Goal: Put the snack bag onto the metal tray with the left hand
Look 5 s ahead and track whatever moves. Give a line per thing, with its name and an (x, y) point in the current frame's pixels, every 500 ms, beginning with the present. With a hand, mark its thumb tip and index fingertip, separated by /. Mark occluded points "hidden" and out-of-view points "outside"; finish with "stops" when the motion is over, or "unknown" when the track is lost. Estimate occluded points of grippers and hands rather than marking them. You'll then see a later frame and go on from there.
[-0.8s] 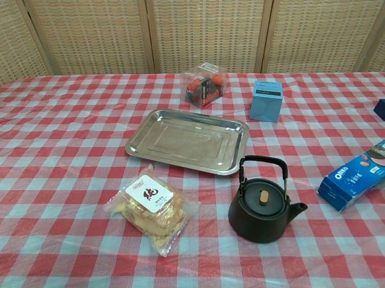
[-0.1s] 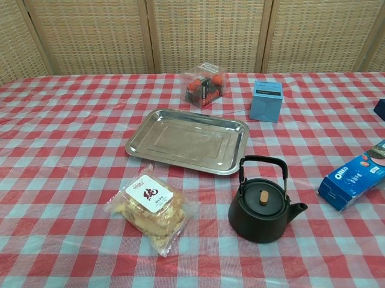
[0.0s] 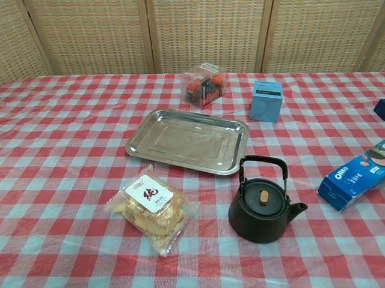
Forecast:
clear snack bag with white label: (153, 209) (153, 209) (153, 209) (153, 209) (153, 209) (154, 210) (154, 184) (158, 128) (184, 102) (187, 135) (186, 140)
five-fingered robot hand: outside outside (67, 178)/(130, 106) (105, 206)/(173, 145) (118, 226)/(185, 171) (131, 223)/(178, 186) (136, 195)/(172, 163) (144, 140)/(174, 107) (174, 113)/(197, 82) (177, 125)/(208, 81) (129, 115)/(158, 56)

